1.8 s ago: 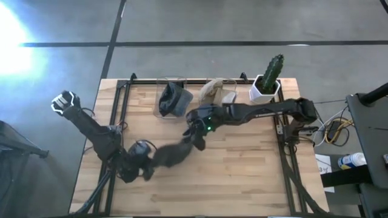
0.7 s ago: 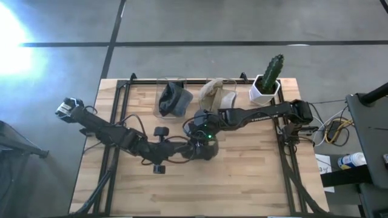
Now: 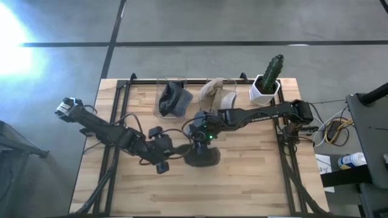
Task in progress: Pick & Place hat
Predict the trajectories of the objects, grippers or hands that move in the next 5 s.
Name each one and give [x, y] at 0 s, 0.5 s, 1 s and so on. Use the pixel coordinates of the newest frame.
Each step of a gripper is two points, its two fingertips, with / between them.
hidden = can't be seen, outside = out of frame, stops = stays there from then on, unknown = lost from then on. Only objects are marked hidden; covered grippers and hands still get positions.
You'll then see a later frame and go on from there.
dark gray cap: [201, 155] [195, 129] [190, 108] [191, 103] [191, 103] [188, 101] [177, 95] [168, 92] [170, 94] [172, 96] [173, 98]
robot's left gripper: [175, 148]/[175, 152] [158, 139]/[163, 142] [159, 122]/[161, 120] [167, 112]/[169, 110] [173, 112]/[176, 110] [175, 105]/[175, 105] [151, 89]/[151, 89] [158, 92]/[158, 92] [171, 97]/[172, 97] [172, 101]/[172, 101] [172, 97]/[174, 99]
robot's right gripper: [188, 153]/[188, 153] [187, 137]/[187, 137] [187, 120]/[187, 120] [188, 117]/[188, 117] [187, 116]/[187, 116] [186, 118]/[186, 116] [187, 120]/[189, 113] [204, 107]/[209, 101] [213, 105]/[218, 101] [215, 111]/[220, 106] [216, 111]/[220, 107]

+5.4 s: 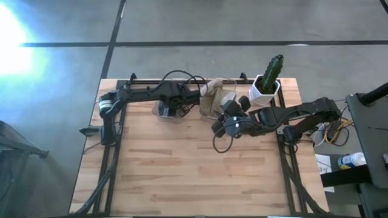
robot's left gripper: [172, 97]/[175, 99] [174, 96]/[179, 102] [196, 128]/[196, 136] [175, 131]/[175, 136] [162, 135]/[158, 141] [159, 137]/[155, 142] [161, 139]/[157, 144] [159, 135]/[157, 141] [154, 127]/[152, 134] stops
robot's right gripper: [216, 111]/[220, 107] [215, 113]/[219, 109] [215, 132]/[215, 127] [243, 121]/[243, 116] [250, 125]/[249, 120] [248, 132]/[247, 127] [242, 140]/[242, 135] stops

